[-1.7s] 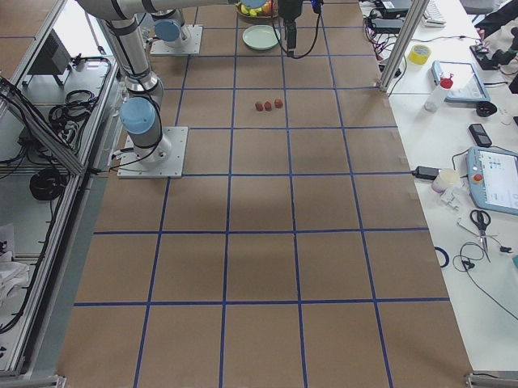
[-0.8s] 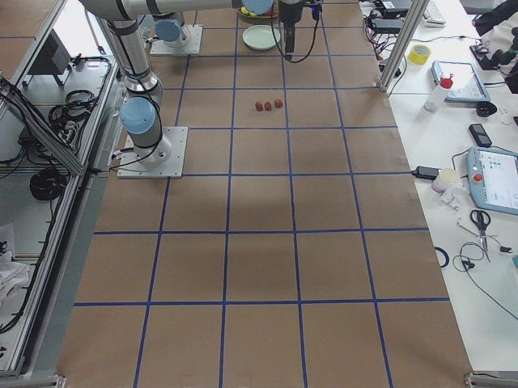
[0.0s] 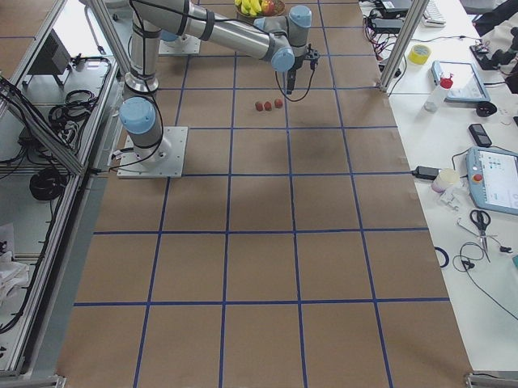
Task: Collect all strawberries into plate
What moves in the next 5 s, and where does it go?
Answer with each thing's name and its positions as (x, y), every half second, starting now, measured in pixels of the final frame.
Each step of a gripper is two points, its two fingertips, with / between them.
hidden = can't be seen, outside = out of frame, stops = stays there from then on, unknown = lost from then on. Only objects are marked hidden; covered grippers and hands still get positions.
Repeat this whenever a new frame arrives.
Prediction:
red strawberry: (278, 103) (278, 103) (278, 103) (276, 95) (270, 77) (264, 73) hidden hidden hidden hidden hidden
robot's right gripper: (290, 78)/(289, 93) (283, 94)/(281, 108) (279, 100)/(277, 109) (279, 96)/(278, 101) (273, 73)/(271, 78) (263, 69)/(262, 74) (263, 65)/(261, 77) (274, 66)/(272, 81) (279, 85)/(277, 99) (271, 97)/(269, 110) (270, 100)/(268, 111)

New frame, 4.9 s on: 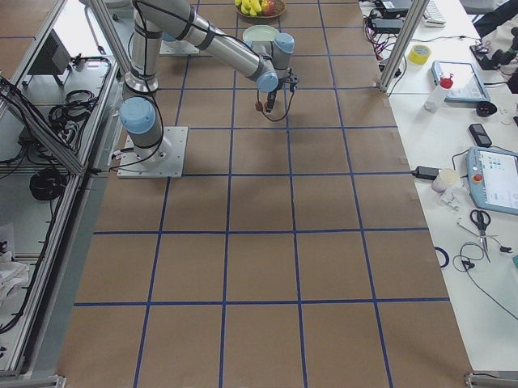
red strawberry: (268, 106) (271, 98) (274, 90) (271, 79) (268, 75) (267, 76) (266, 76) hidden hidden hidden hidden
robot's right gripper: (270, 100)/(268, 112) (270, 104)/(269, 109) (277, 92)/(276, 96) (271, 74)/(270, 79) (270, 73)/(268, 78) (272, 68)/(269, 79) (278, 69)/(275, 84) (273, 88)/(270, 102) (263, 98)/(260, 112) (261, 102)/(258, 112) (263, 99)/(262, 104)

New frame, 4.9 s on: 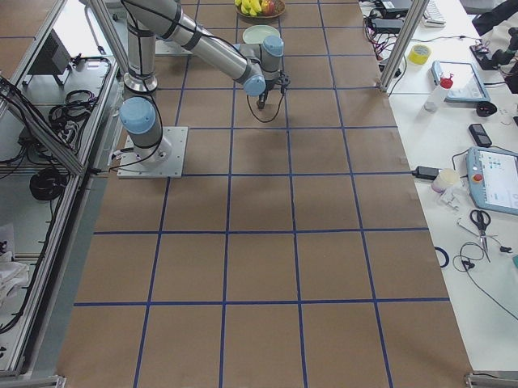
red strawberry: (260, 104) hidden hidden hidden hidden (251, 70) stops
robot's left gripper: outside outside outside outside outside outside (255, 1)/(255, 11) (257, 21)/(255, 32) (261, 44)/(257, 54) (262, 58)/(258, 67) (266, 67)/(262, 76)
robot's right gripper: (262, 103)/(261, 107) (265, 80)/(263, 86) (263, 74)/(261, 79) (262, 72)/(258, 81) (267, 69)/(262, 84) (274, 73)/(270, 89) (284, 53)/(281, 68) (288, 37)/(287, 52) (290, 33)/(292, 48) (288, 30)/(289, 46) (285, 31)/(284, 46)

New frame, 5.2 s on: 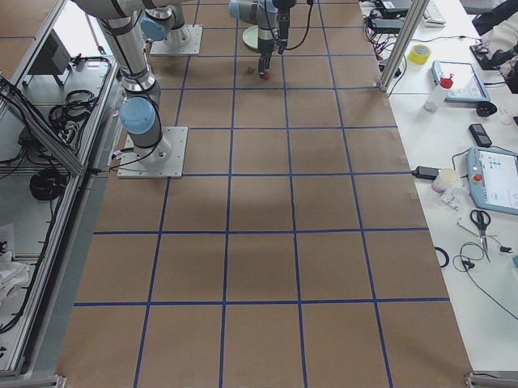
red strawberry: (266, 76) (266, 76) (266, 76) (265, 76) (265, 75) (266, 73) (268, 64) (272, 47) (273, 37) (270, 35) (266, 33)
robot's left gripper: (266, 69)/(262, 77) (265, 72)/(261, 80) (267, 70)/(263, 78) (266, 71)/(262, 80) (265, 74)/(262, 80) (265, 75)/(264, 78) (269, 59)/(268, 62) (271, 42)/(271, 45) (270, 33)/(270, 37) (263, 31)/(263, 34) (263, 29)/(263, 34)
robot's right gripper: (285, 31)/(284, 46) (285, 31)/(284, 47) (284, 31)/(285, 47) (283, 31)/(285, 46) (284, 31)/(285, 46) (284, 31)/(285, 46) (285, 32)/(286, 48) (288, 39)/(288, 55) (285, 43)/(285, 60) stops

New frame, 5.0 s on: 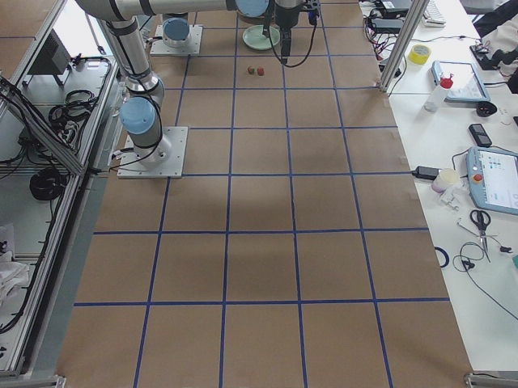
red strawberry: (261, 71) (261, 71) (261, 71) (261, 71) (261, 71) (261, 71) (261, 69) (262, 53) (264, 36) (260, 31) (256, 32)
robot's left gripper: (263, 28)/(263, 33) (268, 25)/(267, 34) (266, 38)/(265, 48) (264, 52)/(264, 61) (261, 63)/(260, 71) (259, 66)/(258, 73) (261, 68)/(261, 71) (270, 48)/(270, 52) (266, 29)/(266, 32) (261, 28)/(260, 32) (265, 25)/(263, 32)

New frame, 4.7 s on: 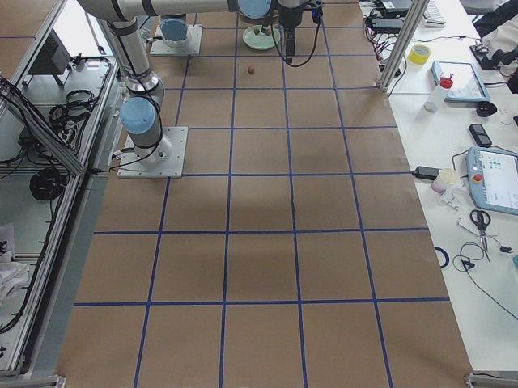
red strawberry: (251, 70) (251, 70) (251, 70) (251, 70) (252, 69) (259, 57) (266, 45) (270, 37) stops
robot's left gripper: (262, 26)/(261, 32) (265, 29)/(264, 36) (261, 43)/(262, 52) (251, 59)/(253, 68) (246, 64)/(250, 72) (249, 68)/(251, 71) (263, 51)/(265, 55) (265, 31)/(266, 35) (262, 32)/(264, 35) (262, 24)/(265, 33) (270, 8)/(273, 17)

